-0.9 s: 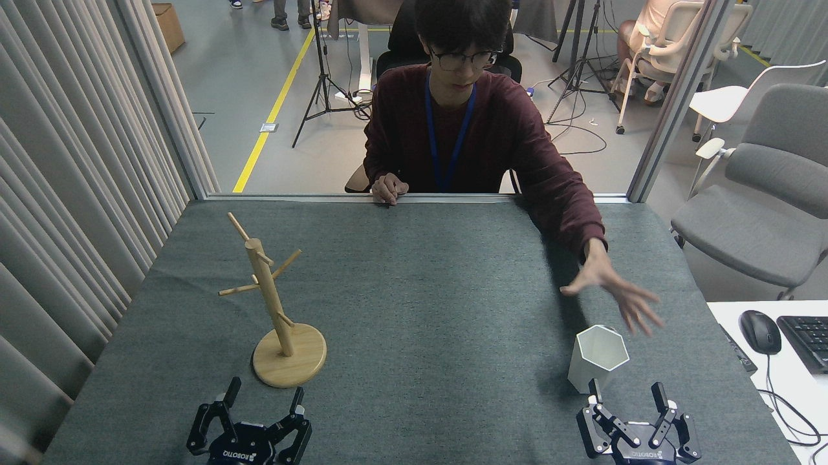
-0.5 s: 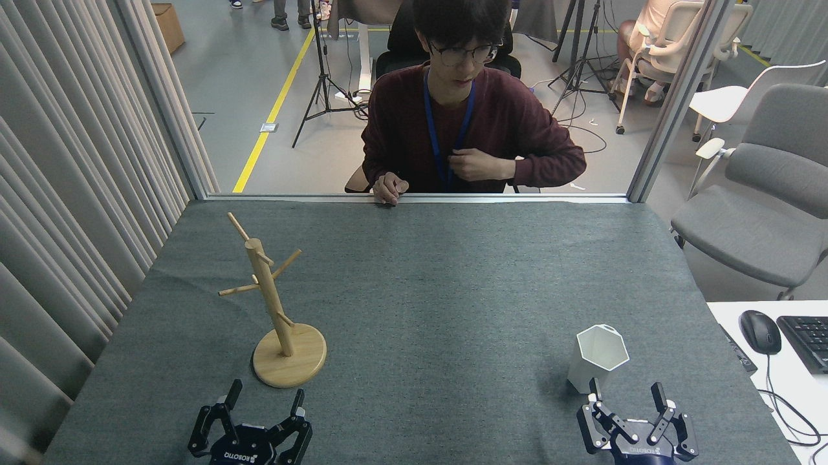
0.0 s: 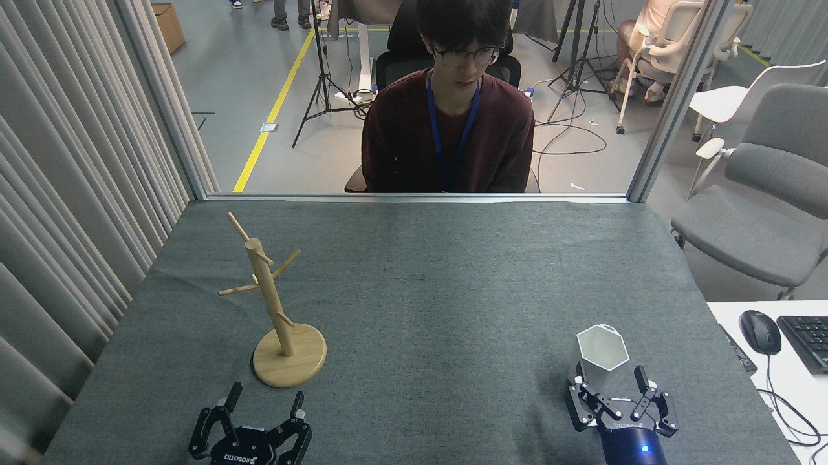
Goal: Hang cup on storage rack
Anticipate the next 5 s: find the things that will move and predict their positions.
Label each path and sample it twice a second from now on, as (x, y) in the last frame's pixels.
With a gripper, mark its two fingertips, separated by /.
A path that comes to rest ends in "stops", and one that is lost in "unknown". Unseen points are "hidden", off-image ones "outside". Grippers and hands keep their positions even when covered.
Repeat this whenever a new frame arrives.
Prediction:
white hexagonal cup: (598, 358) (593, 350) (596, 347) (602, 348) (605, 347) (603, 345) (588, 329) (475, 318) (422, 338) (405, 364) (399, 365)
robot's left gripper: (244, 382)/(301, 390) (241, 382)/(298, 389) (239, 379)/(296, 387) (237, 378)/(294, 386) (235, 378)/(292, 387) (230, 379)/(288, 387) (238, 365)/(295, 375) (364, 360)/(411, 394) (382, 356)/(429, 391) (382, 354)/(428, 388) (390, 353)/(418, 374)
robot's right gripper: (634, 366)/(581, 364) (619, 352)/(568, 352) (621, 346)/(570, 347) (628, 349)/(577, 349) (634, 351)/(583, 352) (624, 339)/(577, 340) (609, 321)/(575, 322) (478, 299)/(441, 310) (429, 327)/(391, 342) (415, 354)/(376, 372) (427, 358)/(369, 384)

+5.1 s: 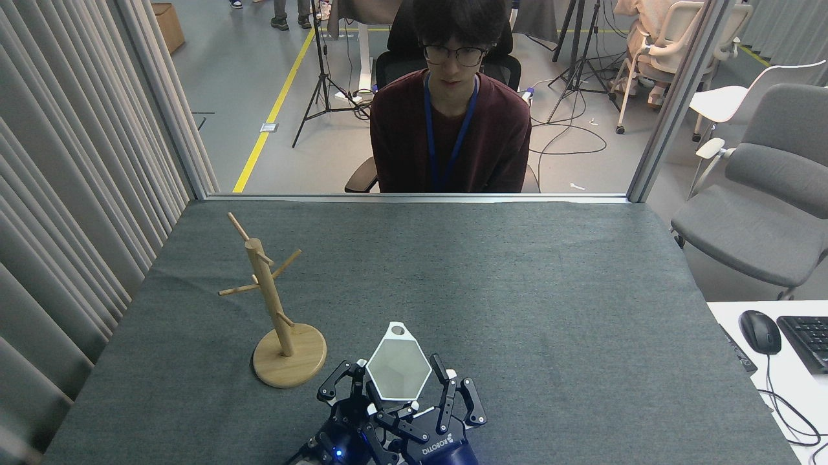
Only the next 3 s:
white hexagonal cup: (399, 364) (386, 366) (247, 355) (201, 316) (226, 316) (238, 319) (251, 321)
robot's left gripper: (390, 352)/(418, 373) (379, 354)/(408, 373) (243, 344)/(278, 355) (180, 301)/(213, 309) (203, 303)/(232, 314) (211, 302)/(262, 323) (167, 354)/(227, 362)
robot's right gripper: (428, 354)/(370, 380) (542, 303)/(489, 296) (583, 350)/(529, 353) stops

